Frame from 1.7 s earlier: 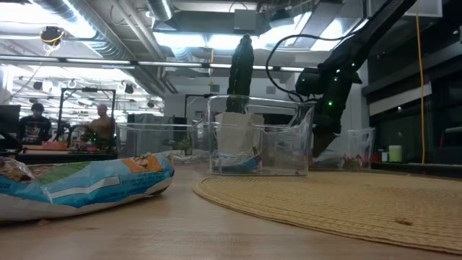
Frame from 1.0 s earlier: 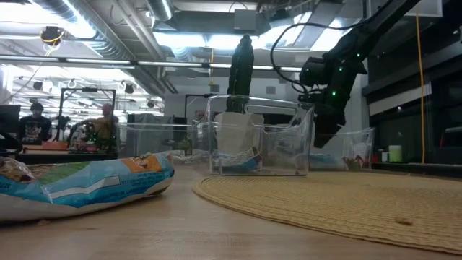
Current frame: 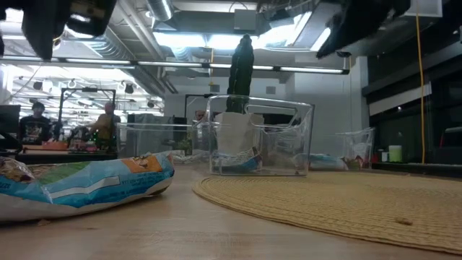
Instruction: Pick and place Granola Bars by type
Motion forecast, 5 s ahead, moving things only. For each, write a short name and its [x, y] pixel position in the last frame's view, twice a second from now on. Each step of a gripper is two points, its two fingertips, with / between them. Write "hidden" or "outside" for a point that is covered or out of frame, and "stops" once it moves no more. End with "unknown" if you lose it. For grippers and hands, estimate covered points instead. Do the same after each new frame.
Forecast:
blue-wrapped granola bar: [79, 188] [79, 188] [79, 188] [79, 188] [75, 188] [60, 155] [75, 109] [120, 69] [140, 48] [160, 26] [175, 13]
robot's left gripper: [44, 52]/outside [72, 61]/[24, 61] [74, 100]/outside [57, 147]/outside [26, 175]/outside outside [16, 40]/[16, 40] [129, 59]/[128, 59] [155, 20]/[155, 20] [167, 12]/[167, 12] [188, 3]/[188, 3]
robot's right gripper: [322, 59]/[318, 61] [315, 6]/[306, 10] [307, 14]/[299, 18] [307, 14]/[299, 19] [307, 14]/[299, 18] [307, 13]/[299, 18] [307, 13]/[299, 18] [307, 13]/[299, 18] [307, 13]/[299, 18] [305, 15]/[297, 20] [297, 27]/[291, 31]

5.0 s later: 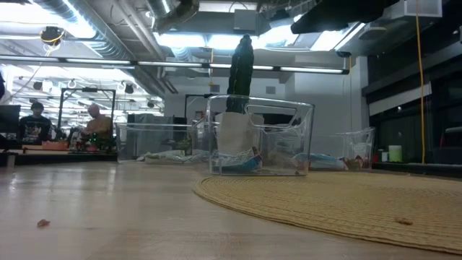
blue-wrapped granola bar: [175, 13] [173, 32] [172, 54] [171, 84] [169, 109] [170, 128] [170, 141] [170, 148] [170, 152] stops
robot's left gripper: [188, 3]/[188, 3] [188, 27]/[188, 27] [186, 46]/[186, 46] [187, 76]/[187, 76] [185, 108]/[185, 108] [184, 127]/[184, 127] [185, 138]/[185, 138] [185, 147]/[185, 147] [186, 147]/[187, 148] [180, 127]/[184, 127] [182, 20]/[181, 18]
robot's right gripper: [297, 27]/[291, 31] [297, 28]/[291, 31] [297, 28]/[291, 31] [298, 31]/[292, 34] [299, 32]/[293, 35] [304, 34]/[296, 38] [304, 35]/[297, 39] [304, 35]/[297, 39] [304, 35]/[298, 40] [292, 36]/[287, 38] [277, 44]/[277, 44]

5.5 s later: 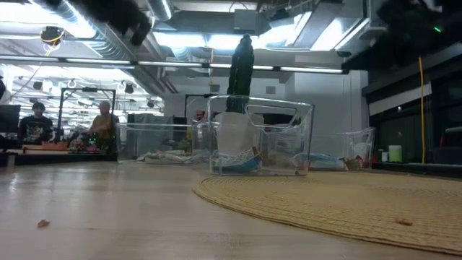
robot's left gripper: [147, 16]/[147, 16] [115, 26]/[115, 25] [103, 50]/[102, 50] [105, 61]/[104, 60] [106, 65]/[106, 65] stops
robot's right gripper: [339, 66]/[339, 66] [362, 70]/[362, 70] [368, 85]/[368, 85] [371, 83]/[371, 83] [372, 61]/[372, 61] [380, 37]/[379, 37] [384, 56]/[384, 56] stops

